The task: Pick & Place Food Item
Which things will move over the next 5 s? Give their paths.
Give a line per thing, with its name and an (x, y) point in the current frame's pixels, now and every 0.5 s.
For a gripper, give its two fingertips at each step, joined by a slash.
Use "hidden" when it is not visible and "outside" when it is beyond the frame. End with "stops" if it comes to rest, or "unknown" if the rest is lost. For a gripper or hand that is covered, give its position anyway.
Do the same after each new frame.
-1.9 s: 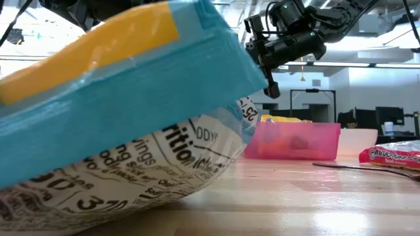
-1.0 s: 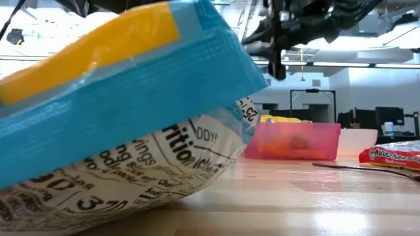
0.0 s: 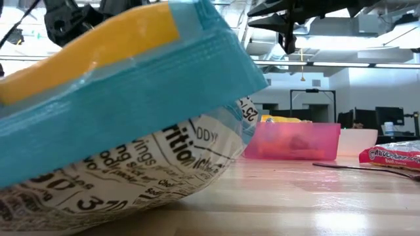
robot's left gripper: (207, 78)/(207, 79) (214, 95)/(214, 95) (214, 105)/(214, 106) (212, 112)/(213, 113) (214, 112)/(215, 114) (215, 107)/(216, 112) (218, 102)/(220, 106) (221, 97)/(222, 101) (211, 32)/(211, 32) (200, 12)/(198, 11) (200, 12)/(198, 11)
robot's right gripper: (248, 17)/(249, 24) (249, 18)/(250, 25) (250, 14)/(250, 22) (250, 14)/(250, 22) (250, 14)/(250, 22) (250, 14)/(250, 22) (250, 14)/(250, 22) (252, 19)/(252, 27) (271, 39)/(271, 47) (345, 5)/(338, 17) outside/(407, 32)

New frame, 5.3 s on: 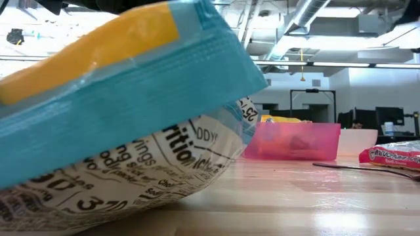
robot's right gripper: outside/(408, 21) outside outside outside outside outside outside outside outside/(415, 162) outside/(419, 171) outside

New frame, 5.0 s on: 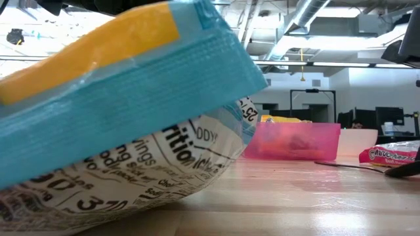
metal spoon: (377, 169) (371, 127) (352, 81) (322, 65) (294, 32) (263, 23) (234, 21) hidden hidden hidden hidden
robot's left gripper: (199, 17)/(197, 15) (199, 17)/(197, 15) (199, 18)/(198, 14) (193, 58)/(192, 56) (186, 50)/(185, 52) (184, 52)/(184, 54) (180, 57)/(180, 60) (173, 62)/(174, 66) (164, 71)/(165, 76) (161, 68)/(162, 72) (160, 66)/(161, 71)
robot's right gripper: outside (412, 120)/(412, 120) (382, 62)/(382, 62) (346, 58)/(346, 58) (307, 14)/(307, 14) (268, 14)/(268, 14) (224, 26)/(224, 26) (199, 22)/(199, 22) (182, 11)/(182, 11) (188, 13)/(188, 13) (216, 7)/(216, 7)

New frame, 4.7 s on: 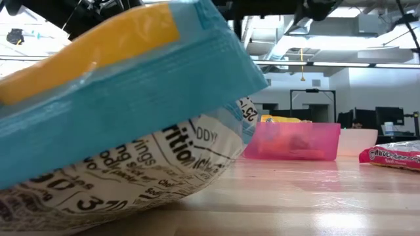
robot's left gripper: (160, 67)/(161, 72) (159, 64)/(160, 69) (160, 53)/(163, 58) (165, 62)/(167, 68) (170, 60)/(171, 66) (176, 55)/(176, 61) (175, 57)/(176, 63) (178, 53)/(180, 58) (179, 54)/(179, 55) stops
robot's right gripper: (196, 5)/(196, 5) (232, 8)/(232, 8) (240, 8)/(240, 9) (229, 31)/(229, 31) (226, 30)/(226, 31) (226, 27)/(226, 27) (226, 23)/(226, 23) (226, 23)/(226, 23) (227, 20)/(227, 21) (227, 20)/(226, 22) (226, 16)/(225, 22)

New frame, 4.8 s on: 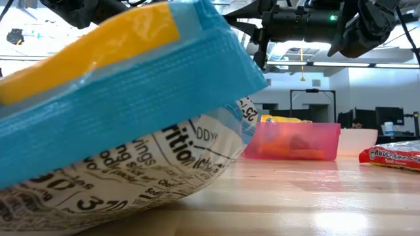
robot's left gripper: (179, 54)/(179, 55) (179, 52)/(179, 53) (177, 51)/(177, 52) (180, 37)/(180, 37) (188, 31)/(188, 31) (189, 24)/(189, 24) (185, 48)/(185, 48) (186, 56)/(186, 56) (187, 54)/(187, 54) (189, 52)/(189, 52) (189, 51)/(189, 51)
robot's right gripper: (227, 19)/(226, 23) (225, 11)/(223, 21) outside outside outside (244, 19)/(245, 27) (246, 25)/(248, 33) (250, 10)/(250, 14) (272, 5)/(272, 5) (292, 31)/(292, 31) (291, 42)/(291, 42)

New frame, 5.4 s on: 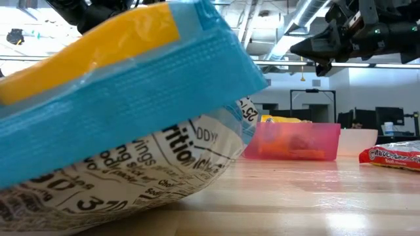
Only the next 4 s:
robot's left gripper: (189, 51)/(189, 51) (190, 48)/(190, 48) (190, 48)/(190, 48) (191, 46)/(191, 46) (191, 46)/(191, 46) (191, 46)/(191, 46) (191, 46)/(191, 46) (191, 41)/(191, 41) (191, 41)/(191, 41)
robot's right gripper: (290, 49)/(290, 49) (287, 65)/(287, 65) (285, 87)/(285, 87) (282, 27)/(282, 27) outside outside stops

